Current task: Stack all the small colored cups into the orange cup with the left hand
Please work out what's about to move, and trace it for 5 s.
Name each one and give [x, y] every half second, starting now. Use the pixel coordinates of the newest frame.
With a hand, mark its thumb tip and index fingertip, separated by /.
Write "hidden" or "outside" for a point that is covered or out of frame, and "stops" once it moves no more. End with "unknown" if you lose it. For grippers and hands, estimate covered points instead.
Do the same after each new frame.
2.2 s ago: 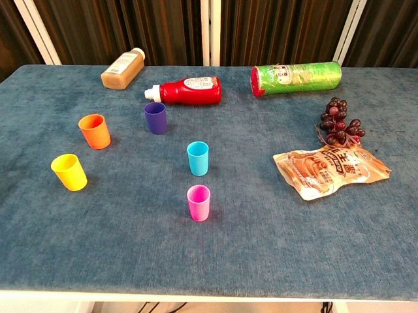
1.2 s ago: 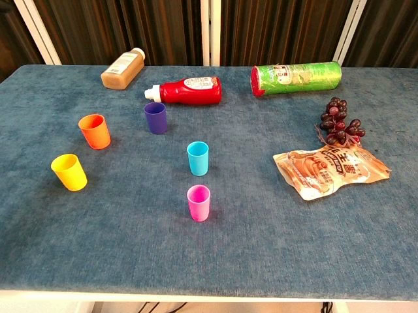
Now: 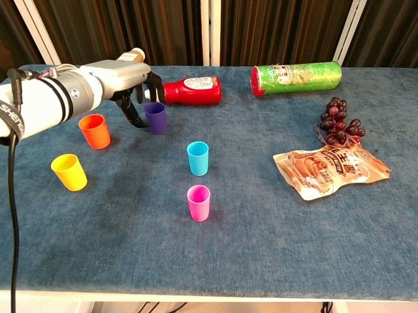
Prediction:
dark purple cup: [156, 118] [156, 119] [129, 93] [82, 93] [82, 110] [91, 122] [94, 130] stops
yellow cup: [69, 172] [69, 172] [69, 172] [69, 172] [69, 172] [69, 172] [69, 172] [69, 172] [69, 172] [68, 170] [67, 134]
left robot hand: [148, 125]/[161, 100] [157, 122]/[163, 102] [129, 96]/[137, 76] [81, 96]/[90, 75] [79, 111]/[91, 88] [82, 117]/[101, 87] [64, 128]/[87, 92] [31, 178]/[60, 138] [60, 185]/[83, 152] [70, 179]/[82, 155] [70, 141]/[76, 121]

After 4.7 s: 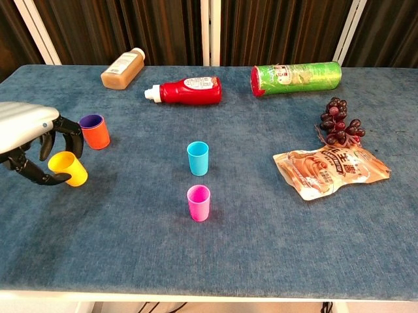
yellow cup: [68, 168] [69, 118] [80, 106] [84, 113] [92, 126] hidden hidden hidden [94, 129] stops
light blue cup: [198, 158] [198, 158] [198, 158] [198, 158] [198, 158] [198, 158] [198, 158] [198, 154] [168, 108] [104, 102] [86, 108]
left robot hand: [71, 176]/[78, 156] [73, 125]/[78, 106] [85, 110]/[90, 93] [88, 117]/[97, 96] [114, 118]/[134, 81] [163, 162]/[188, 124] [191, 171]/[212, 140] [198, 164]/[208, 143] [171, 117]/[177, 96] [107, 110]/[113, 90] [89, 115]/[94, 97]

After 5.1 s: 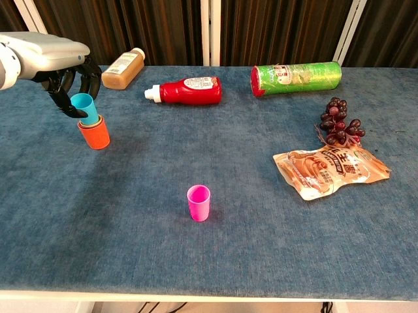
light blue cup: [85, 110] [93, 128] stops
pink cup: [199, 203] [199, 203] [199, 203] [199, 203] [199, 203] [199, 203] [200, 200] [190, 175] [127, 98] [90, 103] [89, 116]
left robot hand: [88, 115]/[93, 98] [91, 117]/[115, 79] [106, 151]/[143, 106] [142, 213]/[190, 158] [178, 222]/[222, 175] [196, 217]/[223, 189] [200, 212]/[214, 194] [191, 187]/[202, 169] [129, 107]/[138, 90] [94, 110]/[101, 95] [87, 116]/[103, 87]

